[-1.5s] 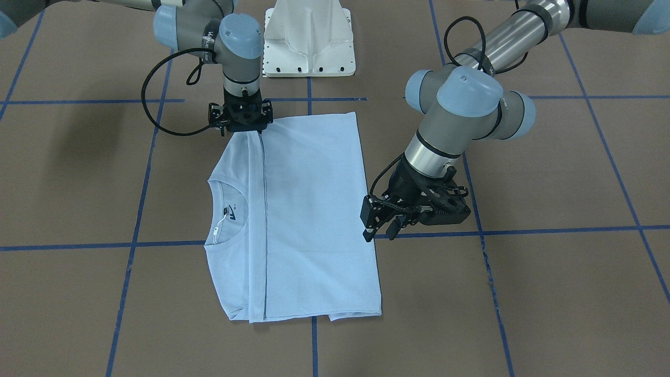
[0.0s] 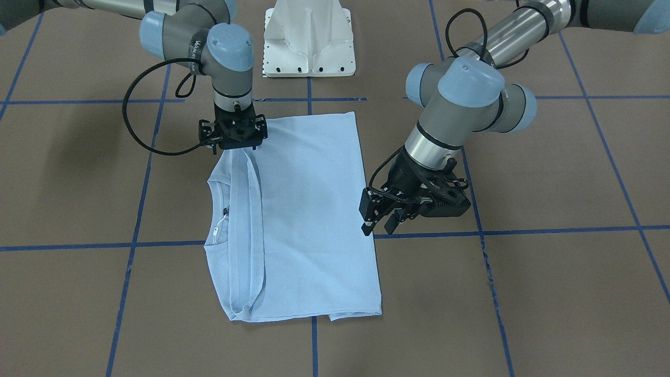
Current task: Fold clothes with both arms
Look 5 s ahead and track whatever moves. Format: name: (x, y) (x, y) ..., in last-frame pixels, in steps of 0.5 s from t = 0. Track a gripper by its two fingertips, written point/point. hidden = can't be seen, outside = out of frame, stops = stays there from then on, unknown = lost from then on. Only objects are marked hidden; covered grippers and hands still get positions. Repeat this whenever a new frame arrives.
robot's left gripper: (389, 232)/(368, 233) (391, 231)/(369, 232) (388, 226)/(366, 226) (388, 222)/(366, 222) (392, 220)/(371, 219) (392, 219)/(371, 219) (392, 219)/(371, 219) (392, 219)/(371, 219) (392, 219)/(371, 219) (391, 219)/(370, 219) (384, 192)/(365, 193)
robot's right gripper: (257, 157)/(222, 161) (227, 169)/(191, 174) (202, 164)/(163, 171) (235, 162)/(199, 157) (260, 145)/(231, 134) (261, 138)/(239, 127) (258, 137)/(236, 126) (255, 137)/(235, 127) (251, 137)/(237, 129) (246, 133)/(244, 131) (250, 126)/(247, 125)

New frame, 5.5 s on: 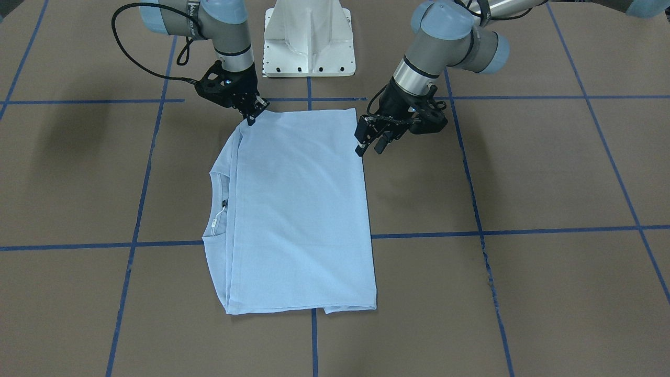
light blue t-shirt: (293, 214) (293, 214) (293, 214) (293, 214) (293, 212) (292, 201) (292, 189) (291, 184) (291, 188) (291, 213) (291, 227)
robot's left gripper: (375, 148)/(357, 150) (362, 127)/(346, 131) (360, 118)/(344, 123) (359, 113)/(344, 118) (359, 112)/(345, 117) (350, 110)/(350, 111) (347, 92)/(347, 92) (340, 73)/(340, 73) (352, 111)/(351, 111) (360, 167)/(360, 167) (369, 225)/(369, 225)
robot's right gripper: (251, 124)/(249, 123) (252, 123)/(250, 122) (252, 123)/(250, 122) (252, 123)/(250, 122) (252, 122)/(250, 121) (252, 122)/(250, 121) (245, 111)/(243, 110) (244, 100)/(242, 99) (245, 138)/(243, 137) (241, 196)/(239, 195) (248, 245)/(247, 243)

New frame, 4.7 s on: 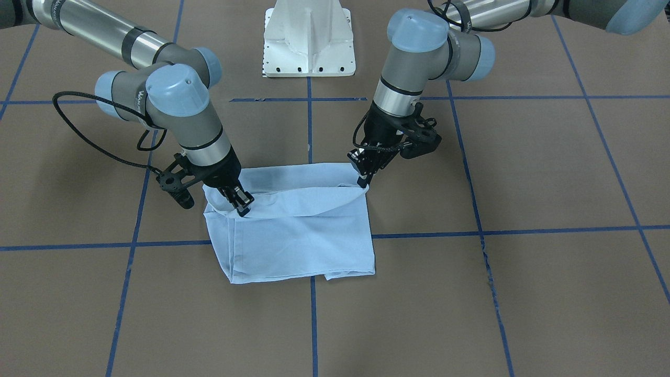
light blue t-shirt: (291, 222) (291, 230) (291, 234) (291, 234) (291, 234) (283, 240) (274, 247) (264, 254) stops
robot's left gripper: (363, 186)/(362, 186) (375, 254)/(374, 254) (398, 249)/(368, 255) (410, 222)/(377, 223) (413, 220)/(381, 222) (416, 219)/(383, 221) (438, 215)/(404, 213) (562, 219)/(520, 208) outside outside outside
robot's right gripper: (244, 212)/(242, 210) (249, 267)/(244, 263) (253, 281)/(227, 266) (276, 249)/(257, 241) (243, 275)/(243, 275) (171, 319)/(171, 319) (98, 314)/(98, 314) outside outside outside outside

